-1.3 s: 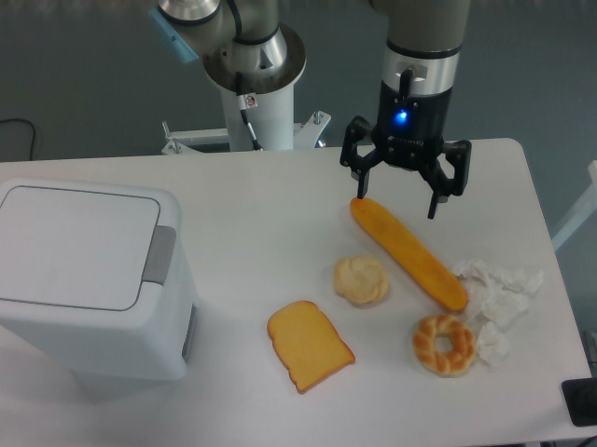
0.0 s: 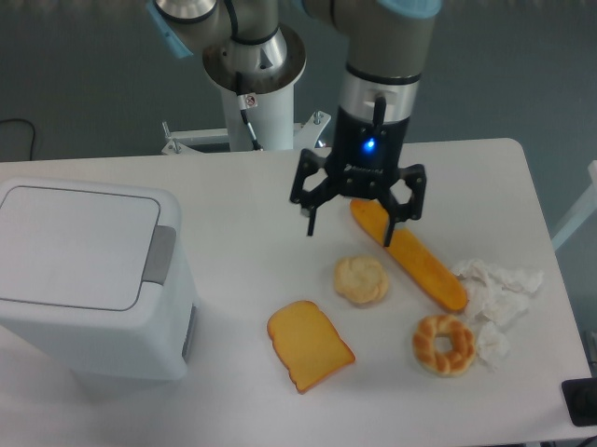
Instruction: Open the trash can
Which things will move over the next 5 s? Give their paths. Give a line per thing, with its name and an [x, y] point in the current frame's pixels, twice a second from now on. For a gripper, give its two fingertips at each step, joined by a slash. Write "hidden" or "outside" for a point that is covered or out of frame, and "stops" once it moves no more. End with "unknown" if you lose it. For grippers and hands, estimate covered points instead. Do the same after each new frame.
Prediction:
white trash can lid: [76, 247] [76, 247] [76, 247] [76, 247] [76, 247] [76, 247] [50, 224] [12, 204] [4, 214] stops
gripper: [384, 241]/[315, 230] [334, 252]/[266, 250] [287, 259]/[219, 257] [248, 268]/[180, 263] [243, 268]/[175, 262] [238, 268]/[170, 262] [238, 268]/[171, 263] [238, 268]/[171, 262] [267, 268]/[198, 262] [334, 264]/[264, 252] [379, 262]/[315, 248]

